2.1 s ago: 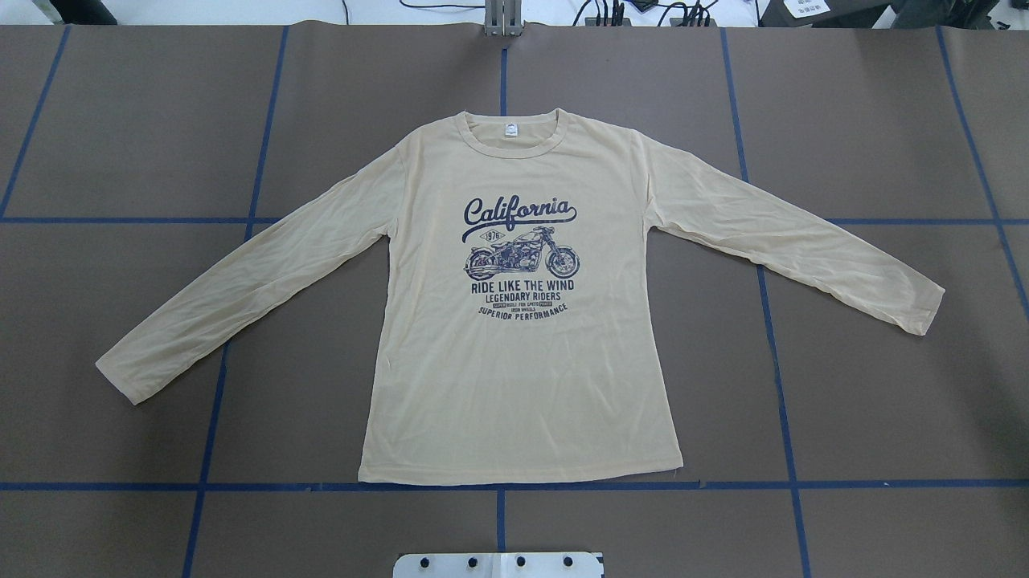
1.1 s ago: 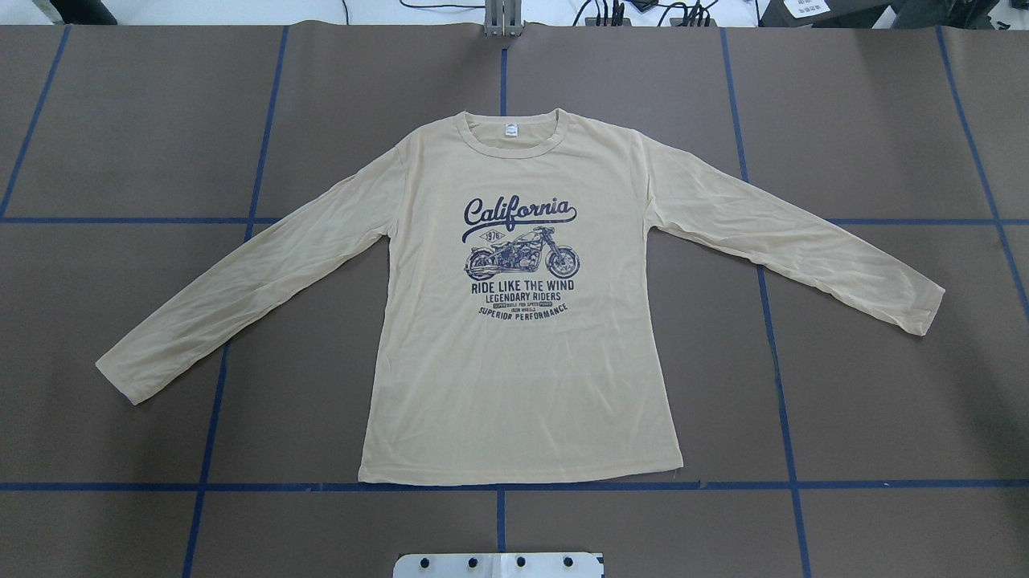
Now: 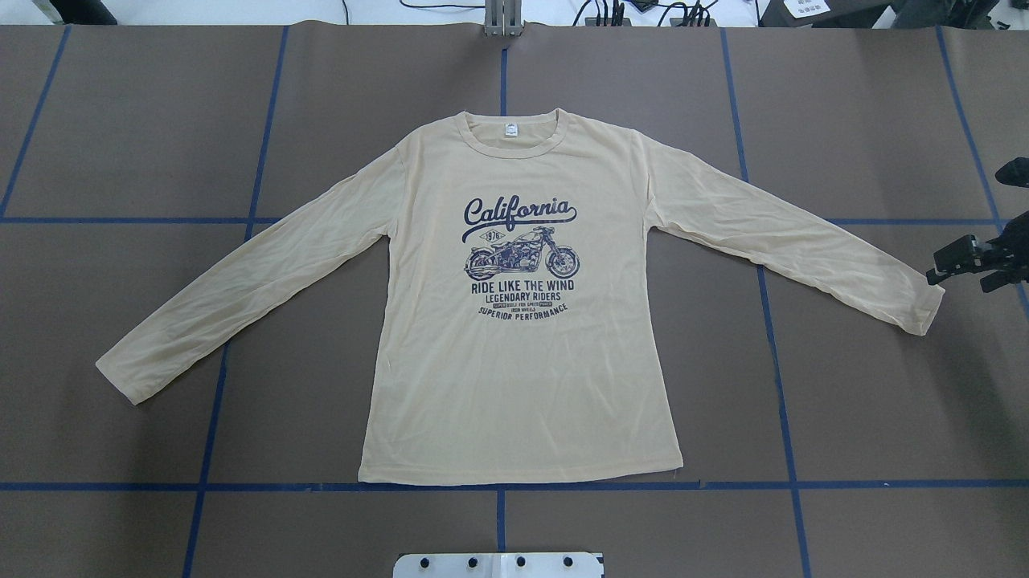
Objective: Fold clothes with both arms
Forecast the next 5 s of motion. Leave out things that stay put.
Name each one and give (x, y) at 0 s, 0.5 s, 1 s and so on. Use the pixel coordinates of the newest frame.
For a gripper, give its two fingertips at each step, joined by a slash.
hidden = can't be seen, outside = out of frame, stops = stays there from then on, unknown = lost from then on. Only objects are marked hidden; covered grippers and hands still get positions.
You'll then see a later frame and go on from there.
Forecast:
cream long-sleeve shirt: (511, 294) (511, 294) (511, 294) (511, 294) (511, 294) (510, 294) (498, 294) (486, 294) (474, 295) stops
robot's right gripper: (929, 279)/(981, 285) (912, 270)/(960, 277) (921, 282)/(970, 289) (921, 286)/(969, 293) (929, 292)/(947, 295) (922, 278)/(923, 278) (824, 211)/(825, 211) (643, 158)/(644, 159) (520, 103)/(520, 104) (445, 114)/(446, 114) (414, 147)/(416, 148)

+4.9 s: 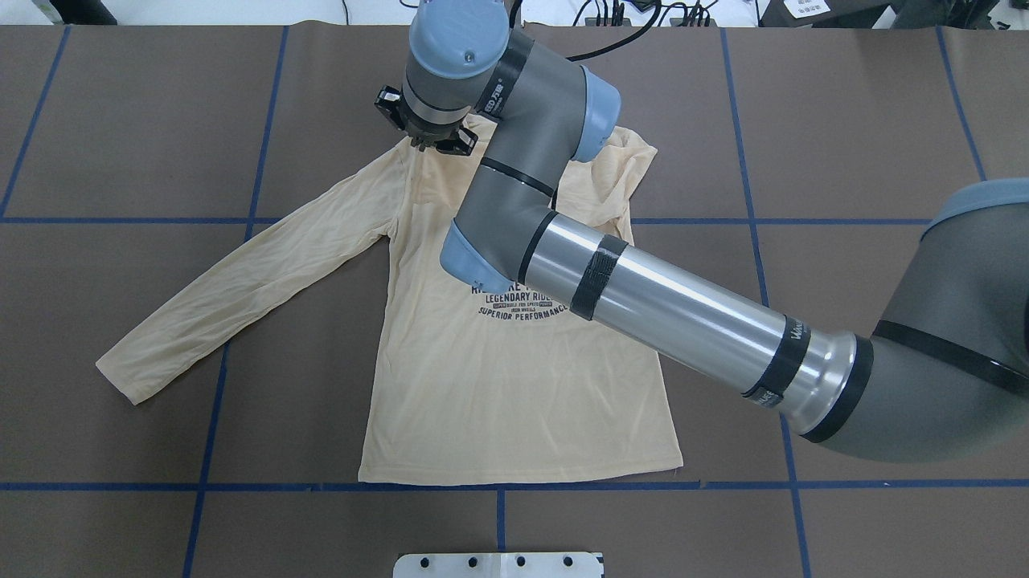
robot's left gripper: outside outside (41, 183)/(89, 184) (69, 275)/(112, 276) (64, 330)/(97, 330) (70, 345)/(103, 347) (78, 353)/(109, 355) (82, 356)/(111, 358) (85, 359)/(111, 360) (91, 360)/(108, 361) (101, 360)/(101, 360)
robot's right gripper: (417, 143)/(419, 144) (369, 155)/(406, 173) (405, 150)/(458, 180) (511, 148)/(562, 181) (533, 148)/(583, 182) (539, 151)/(589, 185) stops

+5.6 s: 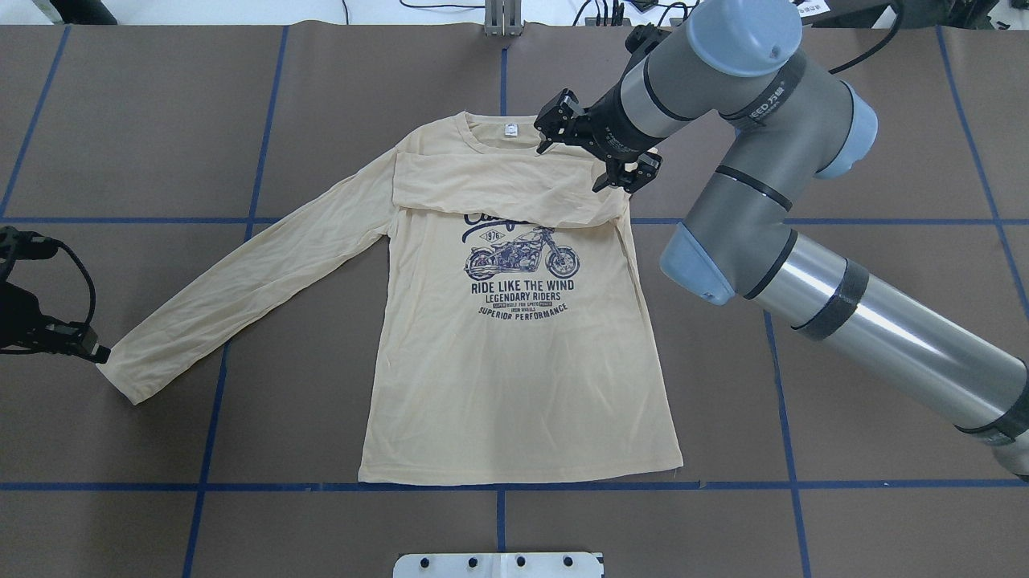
cream long-sleeve shirt: (469, 297) (469, 297) (469, 297) (469, 297) (469, 297) (469, 297) (470, 297) (471, 297) (483, 296) (499, 294) (513, 294)
robot's left gripper: (103, 357)/(104, 357) (83, 356)/(111, 357) (86, 357)/(112, 357) (87, 357)/(112, 358) (90, 358)/(112, 359) (92, 360)/(111, 360) (99, 362)/(105, 362) (111, 358)/(111, 358) (208, 316)/(208, 316) (387, 202)/(388, 202) (523, 155)/(523, 155)
robot's right gripper: (542, 151)/(593, 186) (546, 152)/(597, 187) (550, 155)/(601, 190) (552, 156)/(603, 191) (553, 157)/(604, 191) (557, 159)/(607, 193) (560, 159)/(610, 194) (568, 146)/(618, 182) (644, 108)/(691, 147) (801, 99)/(850, 138) (866, 125)/(916, 159)

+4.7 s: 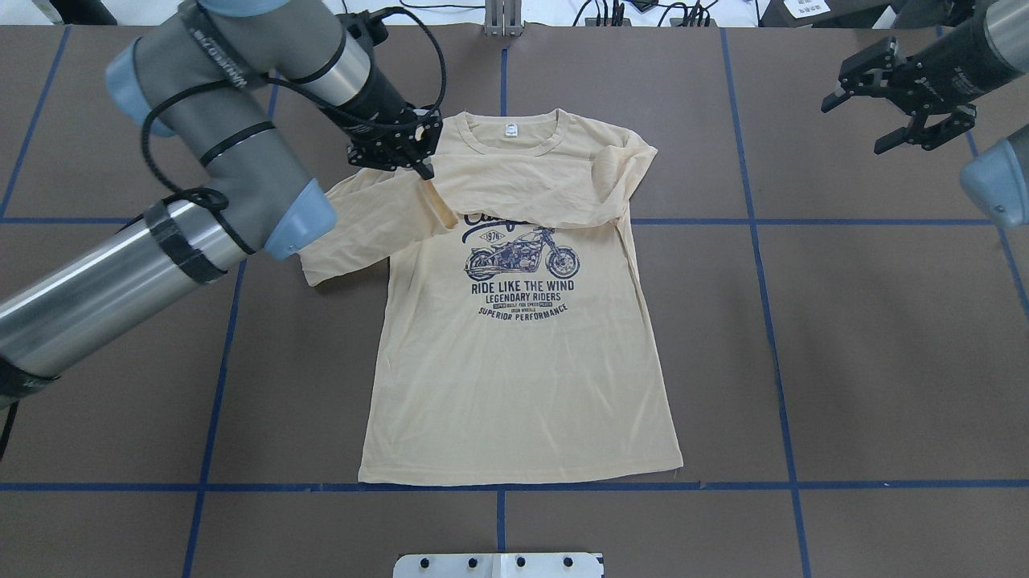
robot's left gripper: (434, 174)/(434, 173) (557, 155)/(558, 155) (609, 136)/(610, 135) (622, 143)/(629, 140) (599, 145)/(651, 124) (497, 201)/(548, 183) (369, 242)/(421, 229) (355, 248)/(409, 235) (360, 255)/(415, 243) (362, 260)/(416, 247) (366, 267)/(420, 255)
robot's right gripper: (827, 110)/(876, 147) (875, 129)/(925, 162) (879, 130)/(928, 162) (876, 127)/(926, 160) (848, 129)/(897, 165) (750, 217)/(799, 259) (664, 365)/(710, 408) (649, 413)/(694, 450) (652, 426)/(697, 461) (655, 436)/(689, 463) (667, 448)/(673, 453)

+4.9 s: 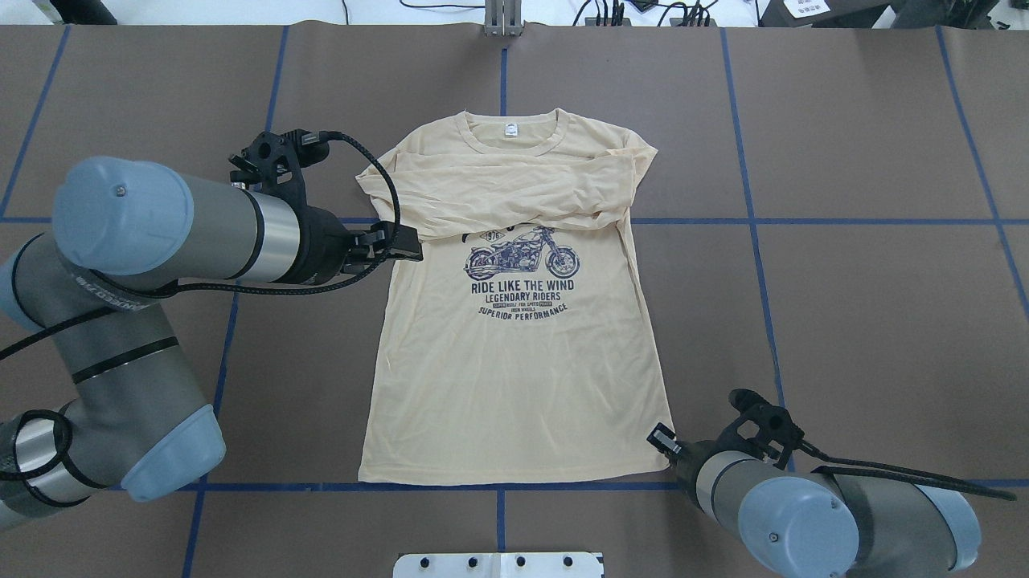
robot's left gripper: (365, 265)/(418, 253) (372, 277)/(424, 263) (365, 382)/(424, 362) (354, 461)/(410, 444) (371, 473)/(407, 463) (376, 476)/(407, 468) (373, 483)/(402, 475) (370, 491)/(401, 482) (380, 490)/(393, 486) (386, 492)/(387, 492) (383, 470)/(384, 470)
robot's right gripper: (665, 446)/(675, 454) (672, 453)/(673, 454) (701, 463)/(702, 464) (700, 466)/(701, 467) (698, 466)/(700, 467) (697, 466)/(698, 467) (696, 466)/(697, 467) (693, 466)/(695, 467) (694, 466)/(695, 467) (693, 464)/(695, 465) (703, 428)/(704, 430)

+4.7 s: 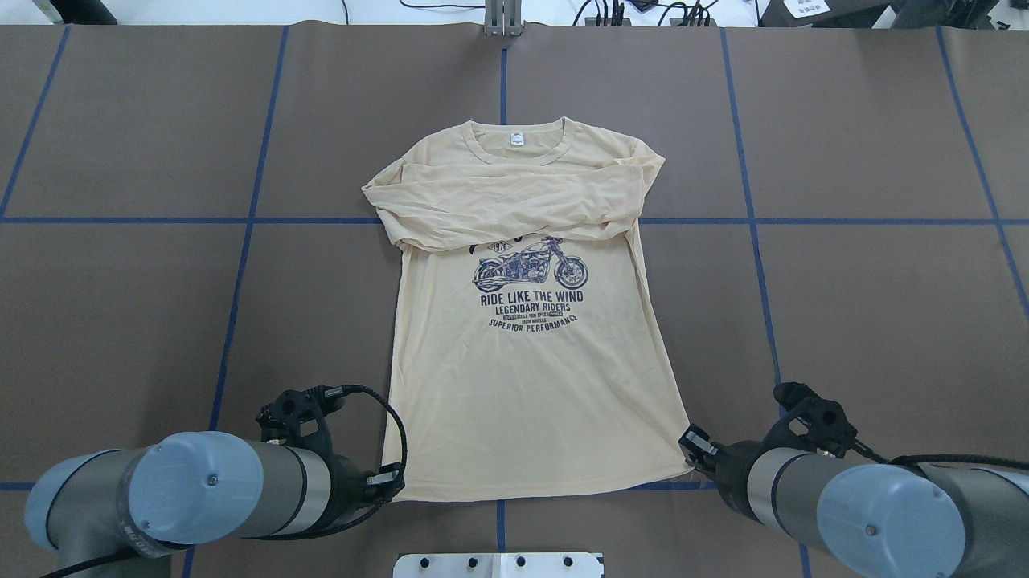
cream long-sleeve shirt: (526, 311) (522, 281) (519, 249) (519, 231) (519, 221) (519, 212) stops
robot's left gripper: (386, 493)/(386, 492) (378, 445)/(379, 445) (369, 336)/(369, 336) (382, 243)/(383, 243) (380, 190)/(381, 189) (375, 158)/(376, 157) (383, 150)/(384, 150) (380, 154)/(381, 153) (378, 153)/(379, 153) (376, 156)/(378, 154) (367, 159)/(384, 147)
robot's right gripper: (693, 459)/(694, 460) (707, 411)/(708, 412) (691, 310)/(692, 311) (684, 213)/(685, 214) (670, 160)/(671, 161) (663, 141)/(664, 142) (658, 141)/(659, 142) (652, 152)/(653, 153) (652, 152)/(653, 153) (645, 148)/(651, 153) (626, 133)/(655, 155)

